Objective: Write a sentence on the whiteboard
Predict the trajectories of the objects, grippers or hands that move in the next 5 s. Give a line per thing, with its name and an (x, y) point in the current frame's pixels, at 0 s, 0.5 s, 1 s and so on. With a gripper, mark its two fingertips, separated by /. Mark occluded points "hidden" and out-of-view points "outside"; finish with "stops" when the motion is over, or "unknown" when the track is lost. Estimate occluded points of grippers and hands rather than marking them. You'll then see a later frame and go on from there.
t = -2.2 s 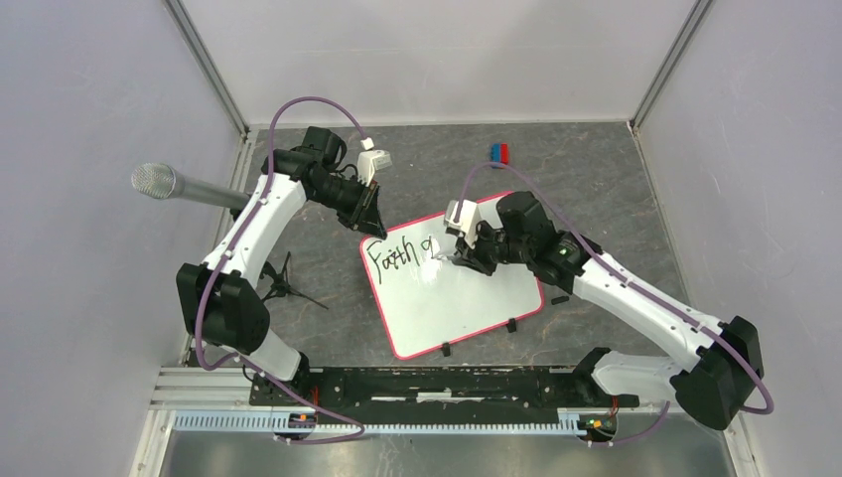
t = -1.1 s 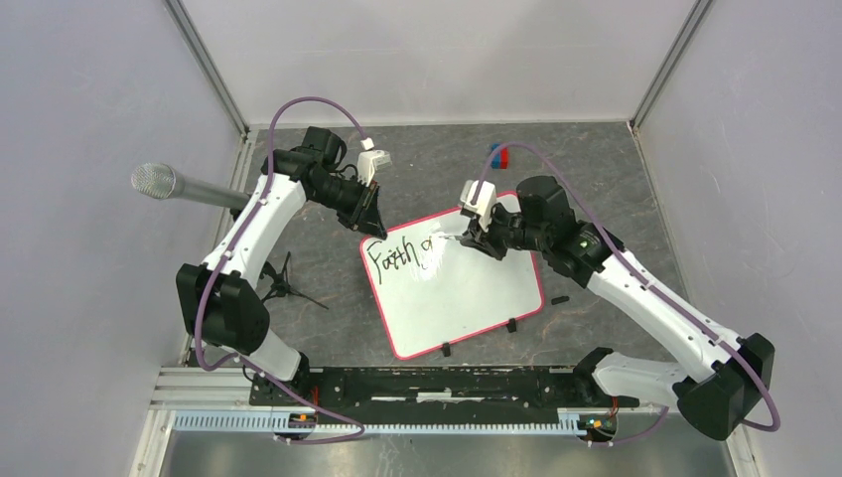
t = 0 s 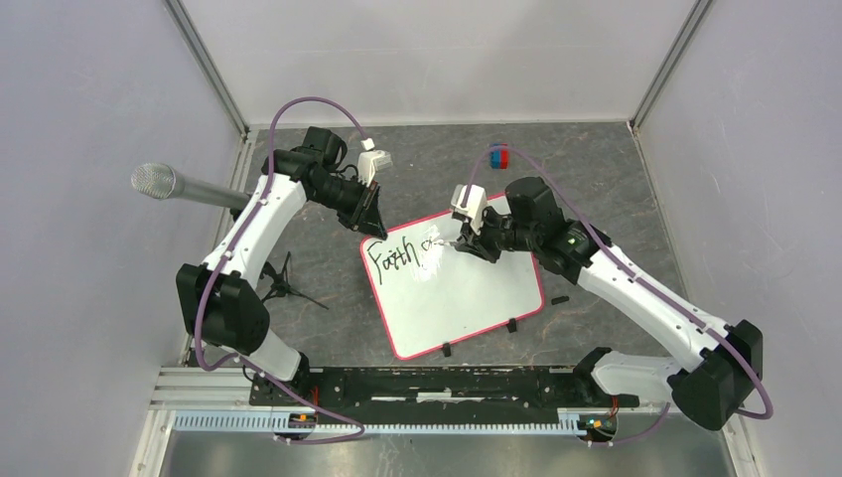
marker pen: (458, 244) (458, 242) (462, 248) (464, 247) (466, 240) (467, 241) (469, 248) (472, 242) stops
robot's right gripper: (457, 244)/(458, 242) (457, 241)/(458, 238) (460, 246)/(461, 243) (463, 249)/(464, 246) (465, 238)/(466, 236) (465, 241)/(466, 239) (467, 249)/(468, 247) (470, 242)/(471, 240) stops

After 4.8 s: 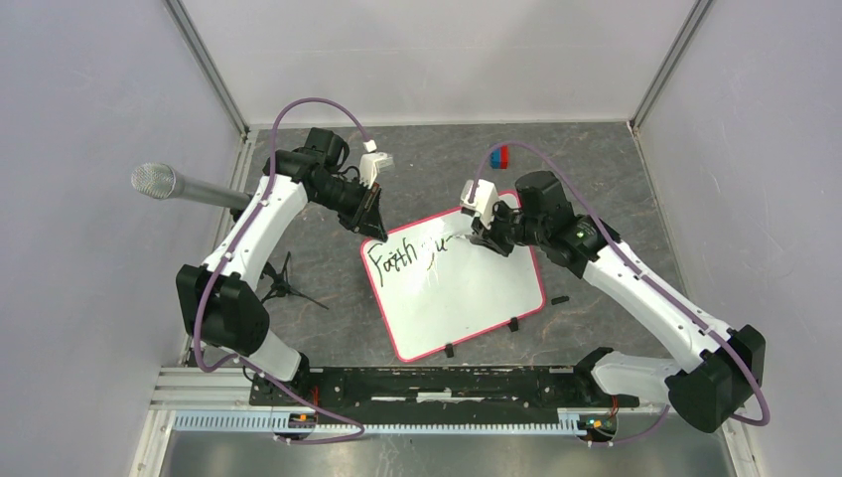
robot's right gripper: (473, 237)/(474, 234) (473, 249)/(474, 247) (474, 235)/(475, 233) (468, 231)/(469, 228) (469, 232)/(470, 229) (480, 239)/(481, 236) (480, 239)/(481, 237) (476, 240)/(477, 238) (478, 249)/(479, 246) (482, 225)/(483, 222) (483, 222)/(484, 220)

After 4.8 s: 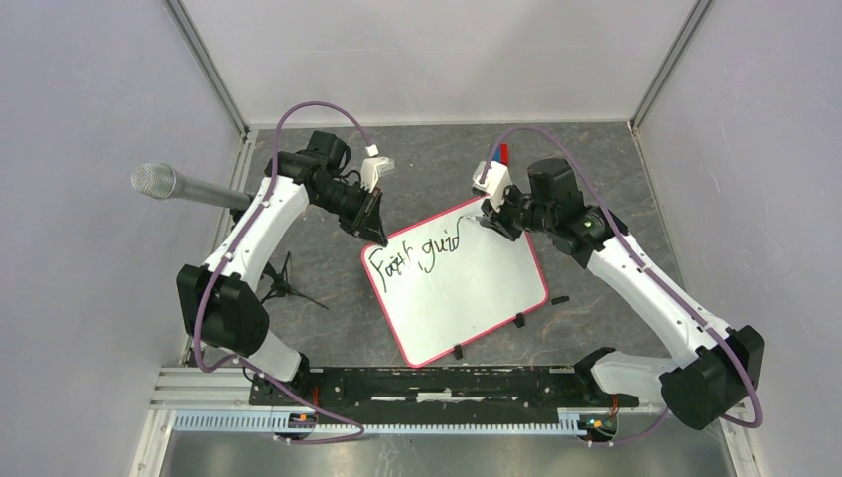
marker pen: (488, 221) (485, 235) (485, 246) (492, 244) (491, 240) (496, 231) (493, 232) (498, 237) (503, 237) (505, 228) (504, 228)
robot's right gripper: (483, 219)/(484, 216) (481, 233)/(482, 230) (483, 245)/(484, 243) (489, 243)/(490, 240) (487, 239)/(488, 237) (495, 228)/(496, 225) (489, 229)/(490, 227) (490, 241)/(491, 239) (500, 232)/(501, 230) stops

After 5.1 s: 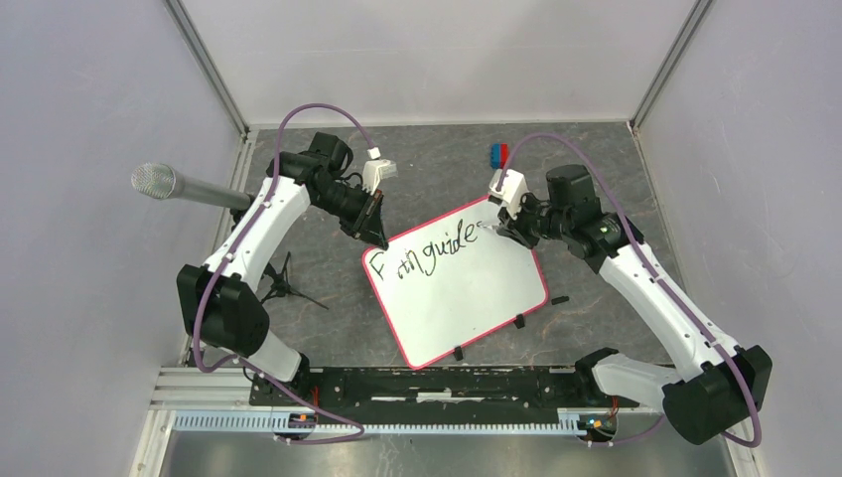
marker pen: (504, 229) (509, 231) (509, 246) (495, 259) (479, 280) (469, 286) (462, 287) (449, 296) (440, 303) (442, 307) (445, 310)
robot's right gripper: (499, 228)/(500, 226) (506, 230)/(507, 228) (503, 244)/(504, 242) (491, 257)/(492, 254) (477, 280)/(477, 277) (467, 286)/(467, 283) (460, 286)/(460, 283) (448, 296)/(448, 293) (437, 301)/(437, 298) (440, 307)/(439, 304) (442, 311)/(442, 308)

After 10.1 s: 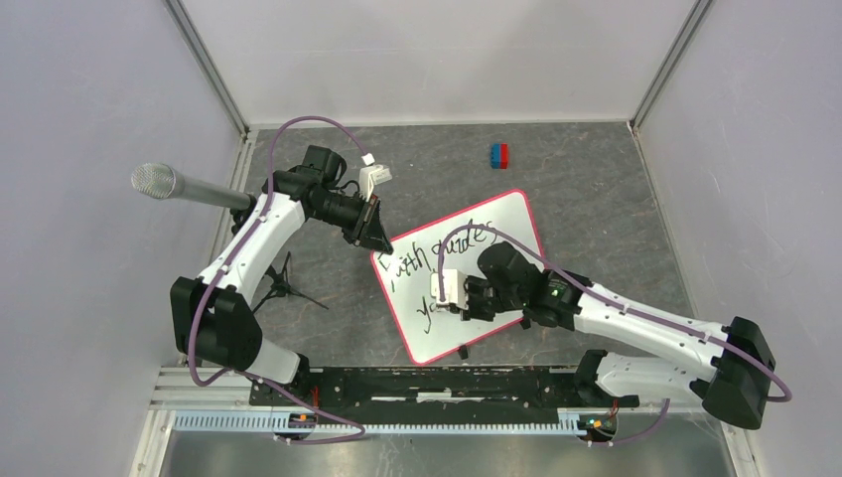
marker pen: (453, 307) (458, 310) (456, 305) (458, 299) (462, 300) (463, 304) (466, 309) (467, 300) (468, 292) stops
robot's right gripper: (453, 307)/(453, 304) (458, 308)/(458, 305) (457, 303)/(457, 300) (454, 301)/(454, 298) (457, 298)/(457, 295) (460, 298)/(461, 295) (464, 309)/(464, 306) (468, 301)/(468, 298) (467, 291)/(467, 289) (469, 304)/(469, 301) (474, 298)/(474, 295)

